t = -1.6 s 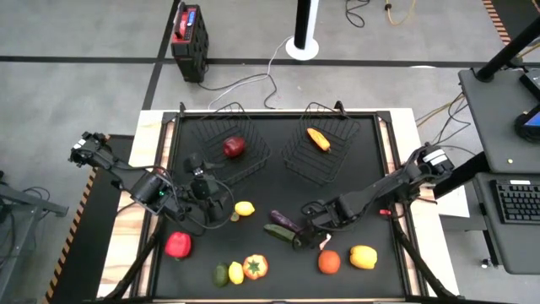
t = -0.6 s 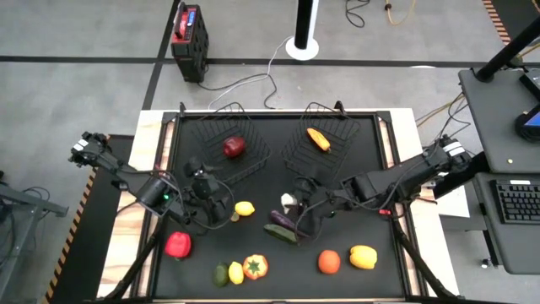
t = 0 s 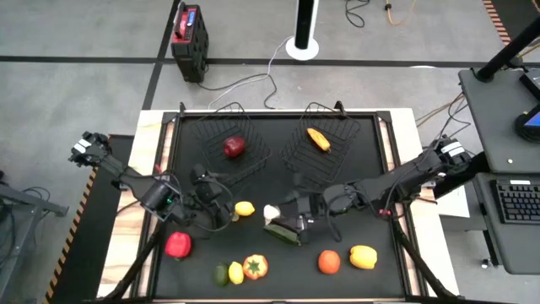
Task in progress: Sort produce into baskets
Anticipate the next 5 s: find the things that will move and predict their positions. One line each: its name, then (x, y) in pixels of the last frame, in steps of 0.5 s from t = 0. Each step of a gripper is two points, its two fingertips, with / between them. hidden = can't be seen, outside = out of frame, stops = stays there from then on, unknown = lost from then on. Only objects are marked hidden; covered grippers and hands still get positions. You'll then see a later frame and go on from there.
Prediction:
white garlic bulb: (272, 213) (286, 179) (301, 145) hidden hidden hidden hidden hidden hidden hidden hidden
left gripper: (229, 211)/(218, 224) (232, 213)/(222, 227) (235, 215)/(226, 230) stops
right gripper: (275, 206)/(275, 220) (289, 173)/(287, 186) (303, 141)/(300, 152) (320, 129)/(315, 140) (335, 132)/(331, 143) (339, 135)/(334, 145) stops

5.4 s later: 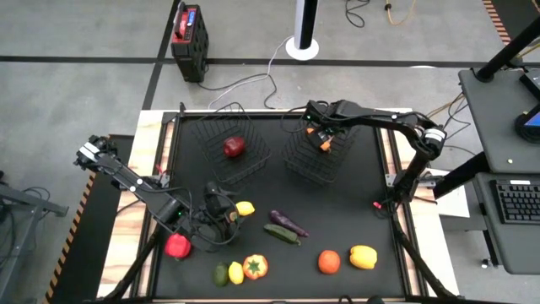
left gripper: (236, 216)/(228, 231) (236, 216)/(228, 231) (236, 216)/(228, 232) (236, 215)/(228, 233) (236, 213)/(229, 235) (243, 207)/(238, 236) (250, 209)/(246, 234) (252, 208)/(248, 230) (252, 206)/(249, 225) (251, 205)/(248, 220) (248, 204)/(250, 218)
right gripper: (339, 135)/(335, 146) (340, 134)/(334, 147) (340, 133)/(333, 148) (339, 132)/(331, 150) (330, 143)/(323, 162) (319, 169)/(320, 189) (318, 174)/(320, 194) stops

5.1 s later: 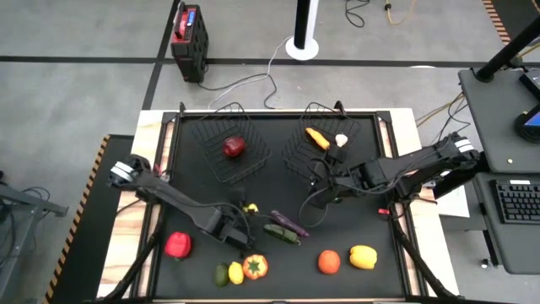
yellow lemon: (249, 210) (238, 182) (227, 154) (223, 141) (229, 149) (235, 157) (240, 163) (242, 169) stops
left gripper: (247, 203)/(250, 218) (239, 177)/(239, 191) (232, 150)/(228, 163) (229, 136)/(223, 150) (235, 144)/(229, 157) (240, 151)/(235, 164) (245, 155)/(240, 169) (248, 153)/(242, 170) (243, 179)/(239, 204) (237, 214)/(234, 239) (237, 230)/(234, 254)
right gripper: (318, 176)/(320, 196) (318, 176)/(320, 196) (318, 176)/(320, 196) (318, 176)/(320, 196) (318, 176)/(320, 196) (318, 176)/(320, 197) (318, 177)/(320, 197) (318, 177)/(320, 197) (318, 178)/(320, 198) (315, 189)/(318, 209) (298, 213)/(303, 233)

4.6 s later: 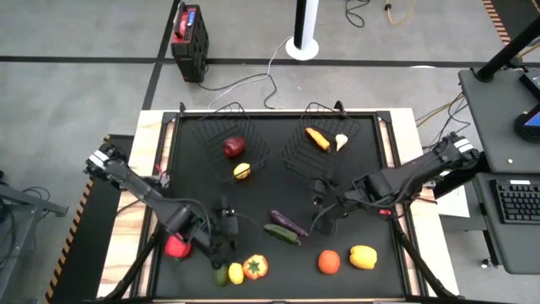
orange tomato with green stem: (256, 267) (256, 267) (255, 267) (254, 266) (252, 262) (252, 253) (250, 187) (241, 139) (235, 132) (234, 137) (245, 142)
yellow lemon: (236, 273) (236, 273) (236, 273) (236, 273) (237, 274) (240, 272) (250, 268) stops
left gripper: (235, 221)/(233, 246) (238, 232)/(234, 256) (234, 240)/(232, 264) (232, 242)/(227, 270) (234, 241)/(228, 269) (235, 240)/(229, 269) (219, 222)/(217, 256) (214, 198)/(213, 206) (214, 192)/(213, 199) stops
right gripper: (315, 192)/(318, 212) (294, 218)/(299, 239) (271, 239)/(277, 261) (254, 253)/(260, 276) (252, 251)/(258, 272) (253, 241)/(258, 263) (254, 176)/(256, 198) (247, 130)/(246, 151) (240, 123)/(239, 144) (239, 128)/(236, 148) (247, 133)/(245, 152)

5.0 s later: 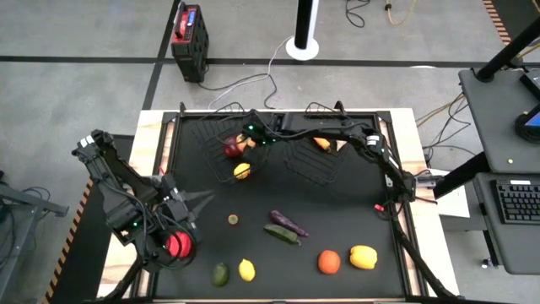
orange tomato with green stem: (245, 142) (245, 146) (246, 149) (246, 150) (251, 156) stops
left gripper: (213, 191)/(213, 197) (213, 191)/(213, 197) (213, 191)/(213, 197) (213, 192)/(213, 198) (213, 192)/(213, 198) (212, 198)/(212, 206) (208, 215)/(207, 231) (217, 230)/(215, 260) (226, 243)/(221, 269) (233, 248)/(225, 272) (234, 246)/(226, 273)
right gripper: (247, 133)/(245, 152) (248, 137)/(246, 156) (248, 139)/(247, 158) (248, 139)/(247, 158) (246, 136)/(249, 160) (248, 139)/(250, 162) (261, 159)/(262, 184) (288, 196)/(290, 222) (305, 213)/(311, 236) (332, 233)/(340, 256) (344, 239)/(349, 263)

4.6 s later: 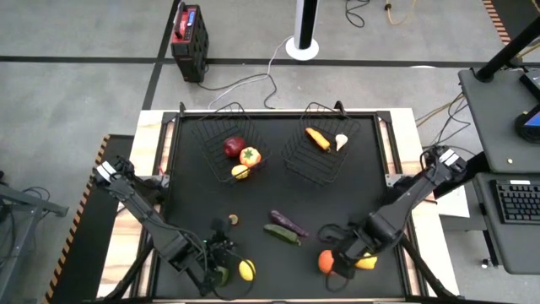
yellow bell pepper: (364, 257) (364, 257) (364, 257) (364, 257) (362, 255) (360, 254) (359, 252) (354, 245) (333, 208) (316, 151) (313, 141)
left gripper: (234, 248)/(225, 273) (235, 246)/(226, 273) (235, 243)/(226, 273) stops
right gripper: (338, 237)/(347, 260) (345, 239)/(350, 263) (352, 241)/(352, 266) (359, 242)/(355, 269) (360, 242)/(355, 266) (362, 242)/(354, 263) (361, 241)/(354, 261) (358, 234)/(350, 255) (338, 199)/(331, 219) (319, 141)/(314, 162) (317, 131)/(314, 152)

